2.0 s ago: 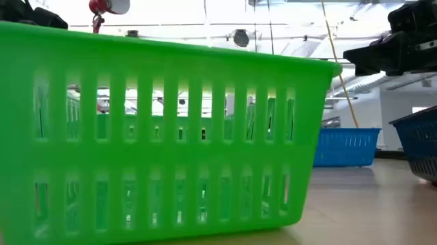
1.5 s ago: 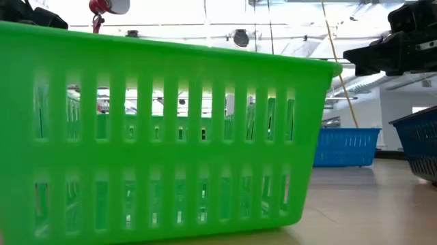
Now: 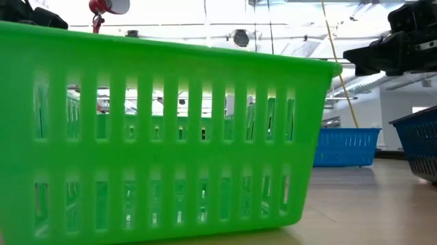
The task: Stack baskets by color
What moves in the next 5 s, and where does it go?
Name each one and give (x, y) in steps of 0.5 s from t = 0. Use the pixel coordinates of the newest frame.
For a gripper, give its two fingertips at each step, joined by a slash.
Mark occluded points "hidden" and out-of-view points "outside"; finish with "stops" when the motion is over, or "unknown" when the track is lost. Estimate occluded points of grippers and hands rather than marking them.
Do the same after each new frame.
left gripper: (92, 58)/(92, 58) (92, 58)/(92, 58) (92, 58)/(92, 58) (92, 58)/(92, 58) (92, 58)/(92, 58) (92, 58)/(92, 58) (91, 57)/(91, 57) (92, 57)/(92, 57) (92, 57)/(92, 57) (96, 45)/(96, 45) (113, 0)/(113, 0)
right gripper: (343, 53)/(344, 56) (343, 53)/(344, 56) (343, 53)/(344, 56) (343, 53)/(344, 56) (343, 53)/(344, 56) (341, 48)/(341, 51) (330, 22)/(331, 25) outside outside outside outside

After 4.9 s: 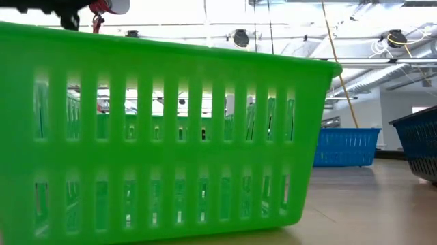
left gripper: (113, 0)/(113, 0) outside outside outside outside (141, 5)/(145, 0) (142, 4)/(145, 0) (142, 3)/(145, 0) (143, 3)/(146, 0) (145, 3)/(148, 0) (152, 3)/(154, 0)
right gripper: outside outside outside outside outside (291, 110)/(312, 112) (290, 134)/(311, 137) (290, 137)/(310, 139) (295, 140)/(302, 142) (295, 132)/(297, 134) (294, 93)/(296, 95)

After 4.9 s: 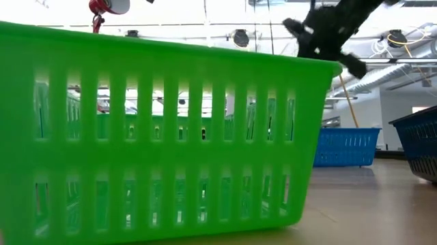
green slotted basket: hidden (250, 52) (250, 49) (249, 47) (245, 45) (237, 36) (209, 15) (168, 5) (155, 20) (148, 39) (137, 68)
left gripper: (152, 3)/(154, 0) outside (247, 5)/(239, 0) (241, 21)/(234, 24) (234, 33)/(229, 38) (229, 27)/(226, 29) (224, 16)/(222, 18) outside (151, 10)/(150, 12) (144, 29)/(143, 31) (134, 56)/(134, 58)
right gripper: (294, 101)/(296, 102) (294, 64)/(295, 67) (294, 49)/(295, 52) (294, 48)/(295, 51) (291, 47)/(292, 49) (290, 28)/(287, 28) (294, 3)/(282, 0) outside outside outside outside

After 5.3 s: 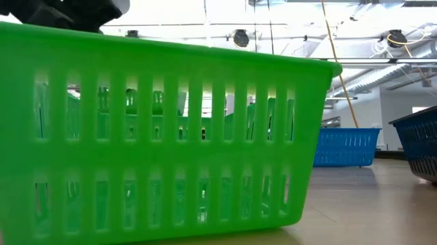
left gripper: (131, 80)/(131, 83) (130, 92)/(133, 93) (128, 103)/(134, 102) (126, 114)/(136, 112) (128, 86)/(140, 87) (142, 74)/(151, 80) (134, 124)/(147, 121) (132, 138)/(147, 135) (134, 139)/(140, 138) (136, 135)/(139, 134) (145, 118)/(147, 116)
right gripper: outside outside outside outside outside outside (283, 4)/(289, 7) (278, 23)/(282, 29) (278, 21)/(281, 27) (275, 22)/(278, 27) (244, 34)/(251, 38)

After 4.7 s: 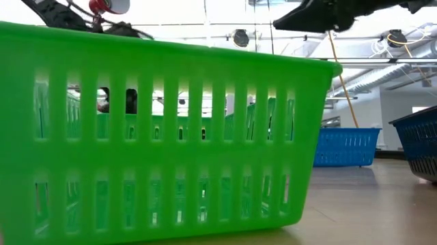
black slotted basket: hidden hidden (181, 91) (184, 80) (199, 58) (222, 27) (230, 16) (228, 15) (227, 15) (226, 17) (227, 20)
left gripper: (137, 132)/(140, 131) (150, 108)/(152, 107) (158, 85)/(160, 84) (161, 73)/(163, 71) (159, 68)/(168, 63) (152, 61)/(163, 54) (135, 81)/(148, 74) (115, 116)/(130, 110) (109, 130)/(121, 125) (111, 130)/(118, 126) (110, 123)/(114, 121)
right gripper: (272, 23)/(277, 28) (225, 41)/(233, 45) (199, 61)/(209, 66) (203, 76)/(209, 80) (209, 45)/(212, 47) (231, 10)/(233, 10) (241, 0)/(243, 0) stops

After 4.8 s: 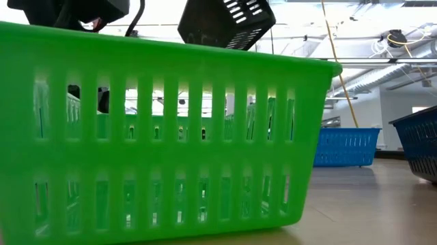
green slotted basket: hidden hidden (125, 118) (126, 140) (126, 142) hidden hidden hidden hidden hidden hidden
black slotted basket: (226, 18) (229, 24) (229, 30) (219, 33) (226, 39) (228, 66) (230, 81) hidden hidden hidden hidden
left gripper: (113, 129)/(116, 127) (107, 112)/(110, 111) (103, 104)/(107, 102) (106, 125)/(110, 123) (108, 122)/(117, 118) (118, 93)/(129, 89) (132, 66)/(142, 61) (139, 56)/(149, 51) (141, 56)/(150, 51) (142, 57)/(152, 52) (143, 61)/(153, 55)
right gripper: (238, 0)/(240, 0) (240, 0)/(242, 0) (239, 0)/(241, 0) (226, 1)/(228, 3) (226, 12)/(228, 14) (224, 41)/(226, 43) (225, 58)/(228, 60) (228, 70)/(236, 72) (231, 84)/(246, 87) (239, 97)/(259, 99) (266, 104)/(285, 107)

